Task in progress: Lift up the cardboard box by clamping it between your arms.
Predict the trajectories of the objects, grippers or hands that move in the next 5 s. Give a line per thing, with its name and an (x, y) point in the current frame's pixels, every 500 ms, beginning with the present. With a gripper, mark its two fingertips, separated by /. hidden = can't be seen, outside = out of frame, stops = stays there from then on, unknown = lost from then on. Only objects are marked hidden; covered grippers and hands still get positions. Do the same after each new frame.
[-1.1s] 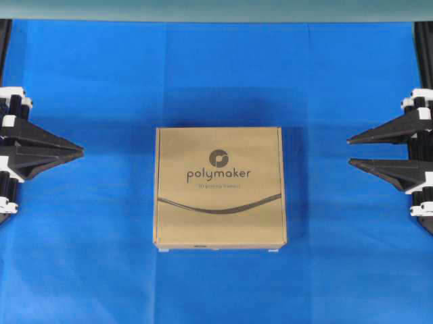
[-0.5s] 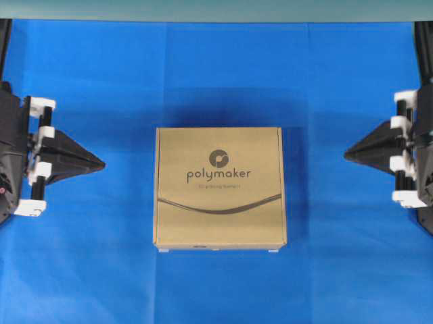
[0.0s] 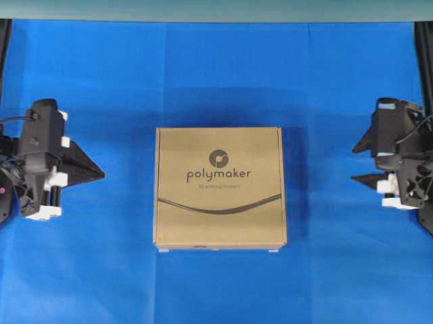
brown Polymaker cardboard box: (220, 188) (220, 188) (220, 188) (219, 188) (219, 188) (219, 187) (220, 180) (222, 169) (225, 145) (229, 125) (230, 117)
left gripper: (104, 173)/(104, 177) (111, 164)/(111, 201) (130, 165)/(131, 202) (144, 165)/(144, 202) (156, 165)/(154, 202) (156, 164)/(154, 201) (154, 154)/(152, 194) (149, 139)/(147, 182) (142, 105)/(140, 156) (136, 79)/(132, 136) (134, 71)/(130, 129)
right gripper: (352, 151)/(350, 178) (344, 153)/(342, 186) (318, 159)/(318, 193) (297, 160)/(298, 196) (281, 162)/(282, 198) (280, 162)/(282, 198) (286, 153)/(288, 191) (294, 136)/(297, 178) (308, 107)/(311, 156) (323, 81)/(326, 136) (329, 71)/(332, 128)

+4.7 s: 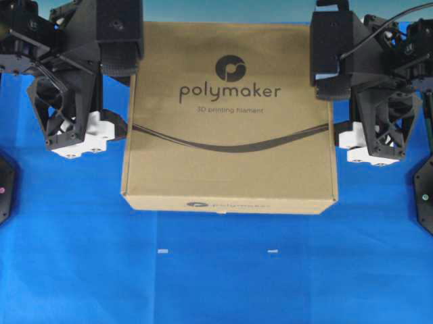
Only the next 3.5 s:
brown Polymaker cardboard box: (230, 117) (230, 117) (225, 140) (220, 163) (218, 177) (218, 184) stops
left gripper: (134, 71)/(130, 130) (134, 70)/(130, 129) (142, 101)/(139, 152) (149, 133)/(147, 175) (154, 150)/(153, 189) (157, 160)/(155, 197) (158, 164)/(157, 200) (157, 160)/(155, 197)
right gripper: (329, 72)/(332, 129) (329, 70)/(332, 128) (311, 101)/(313, 150) (293, 131)/(295, 173) (285, 149)/(286, 187) (282, 159)/(283, 195) (281, 163)/(283, 199) (284, 164)/(284, 199)

